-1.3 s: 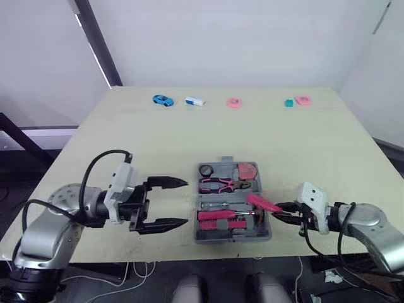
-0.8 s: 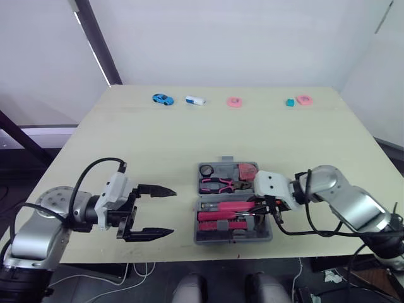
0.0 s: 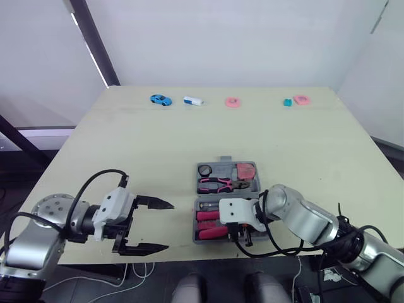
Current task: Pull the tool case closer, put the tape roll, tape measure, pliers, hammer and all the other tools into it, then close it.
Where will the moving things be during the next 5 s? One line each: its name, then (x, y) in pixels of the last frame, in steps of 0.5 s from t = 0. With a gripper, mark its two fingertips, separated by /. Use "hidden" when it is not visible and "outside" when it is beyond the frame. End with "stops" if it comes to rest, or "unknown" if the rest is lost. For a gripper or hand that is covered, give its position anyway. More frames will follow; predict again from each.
left gripper: (175, 207)/(169, 247) (171, 211)/(166, 250) (172, 209)/(166, 248) (167, 204)/(165, 239) (155, 195)/(161, 222) (142, 187)/(157, 205) (147, 187)/(159, 199) (155, 189)/(162, 195) (164, 191)/(165, 192) (180, 194)/(181, 195) (194, 198)/(194, 199)
right gripper: (223, 227)/(225, 235) (218, 229)/(220, 237) (220, 231)/(221, 234) (233, 220)/(233, 223) (269, 211)/(269, 214) (306, 201)/(305, 204) (305, 198)/(304, 201) (294, 197)/(293, 199) (283, 196)/(283, 198) (270, 196)/(270, 198) (259, 196)/(260, 198)

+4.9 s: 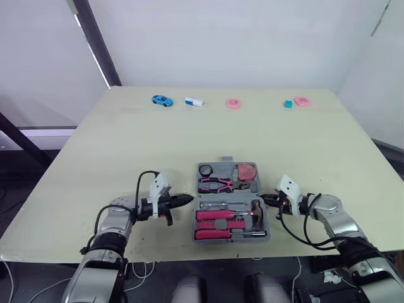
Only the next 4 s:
red-handled screwdriver: (226, 234) (227, 239) (229, 244) (230, 247) (229, 246) (229, 246) (228, 246) (226, 248) (225, 249)
grey tool case: (230, 203) (232, 206) (233, 210) (234, 213) (234, 213) (234, 212) (232, 212) (230, 211) (229, 211)
pink tape measure: (247, 171) (248, 174) (249, 177) (250, 180) (250, 180) (251, 179) (250, 178) (248, 176) (247, 174)
pink and black pliers: (224, 185) (225, 188) (226, 191) (227, 194) (227, 193) (227, 193) (226, 193) (223, 193) (222, 193)
red-handled hammer: (231, 214) (232, 218) (234, 222) (235, 225) (234, 225) (234, 224) (233, 225) (231, 225) (230, 226)
clear tester screwdriver: (221, 204) (222, 208) (224, 212) (225, 215) (224, 214) (225, 213) (223, 214) (221, 215) (219, 216)
left gripper: (193, 197)/(194, 198) (197, 200)/(197, 201) (200, 203)/(200, 205) (203, 205)/(202, 207) (200, 202)/(200, 204) (205, 216)/(205, 218) (211, 229)/(211, 231) (211, 234)/(211, 236) (212, 237)/(212, 240)
right gripper: (259, 196)/(259, 198) (260, 199)/(260, 201) (261, 202)/(261, 203) (261, 204)/(262, 206) (270, 201)/(270, 203) (267, 187)/(267, 189) (258, 177)/(258, 178) (252, 174)/(253, 176) (248, 172)/(249, 174)

